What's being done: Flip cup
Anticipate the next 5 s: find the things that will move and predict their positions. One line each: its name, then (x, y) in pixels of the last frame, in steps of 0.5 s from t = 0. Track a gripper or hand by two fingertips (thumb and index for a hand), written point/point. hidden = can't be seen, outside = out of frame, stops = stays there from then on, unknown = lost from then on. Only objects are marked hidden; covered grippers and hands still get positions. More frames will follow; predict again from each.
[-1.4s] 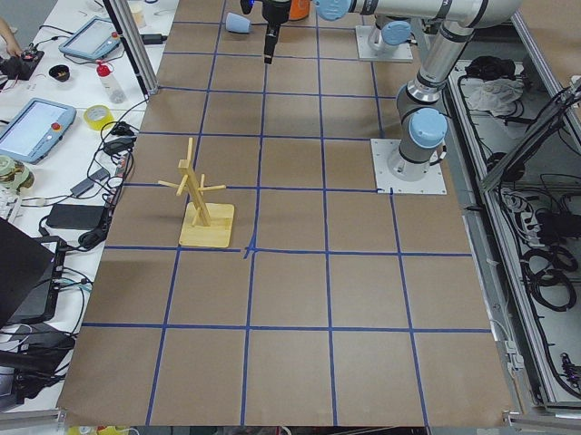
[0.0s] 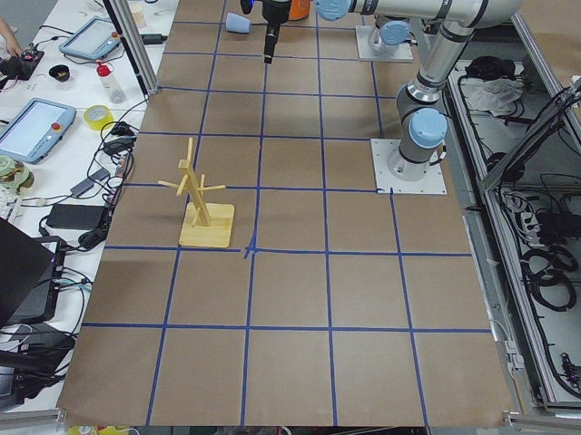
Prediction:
light blue cup: (238, 24) (238, 24) (238, 24) (238, 24) (238, 24) (238, 24) (237, 20) (232, 29) (229, 43) (233, 69) (238, 82)
robot's right gripper: outside outside (246, 6)/outside (241, 20)/(246, 9) (241, 27)/(246, 15) (238, 31)/(243, 20) (236, 29)/(240, 19) (233, 26)/(233, 15) (234, 51)/(227, 40) (242, 75)/(229, 66) (250, 95)/(234, 88)

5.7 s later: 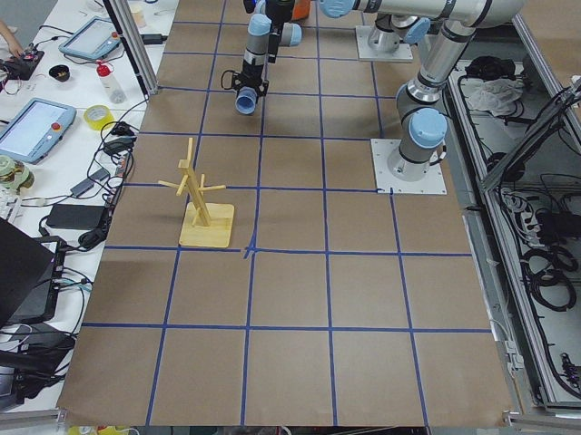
human hand: (21, 53)/(19, 58) (21, 53)/(19, 58) (21, 53)/(19, 58) (21, 53)/(19, 58) (21, 52)/(19, 57) (18, 46)/(20, 48) (16, 40)/(21, 39) outside outside outside outside
robot's left gripper: (271, 64)/(274, 45) (273, 63)/(276, 45) (276, 65)/(279, 46) (276, 78)/(277, 57) (256, 81)/(256, 56) (245, 100)/(246, 76) (249, 103)/(248, 79) (251, 109)/(251, 86) (251, 105)/(250, 82) (251, 94)/(248, 79) (249, 83)/(249, 82)
robot's right gripper: (256, 103)/(239, 99) (257, 102)/(238, 97) (253, 92)/(233, 84) (249, 58)/(236, 44) (256, 25)/(254, 12) (274, 3)/outside outside outside outside outside outside

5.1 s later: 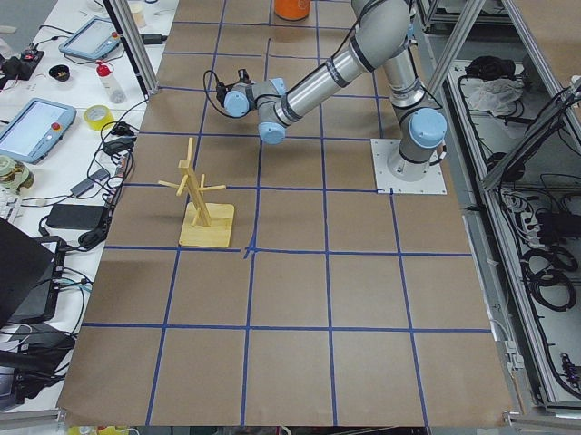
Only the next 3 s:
light blue cup: hidden (240, 100) (233, 121) (225, 142) (220, 146) (216, 151) (213, 153)
robot's left gripper: (249, 82)/(248, 81) (241, 80)/(241, 79) (235, 115)/(235, 114) (225, 135)/(225, 134) (220, 143)/(220, 142) (217, 145)/(219, 138) (223, 132)/(225, 122)

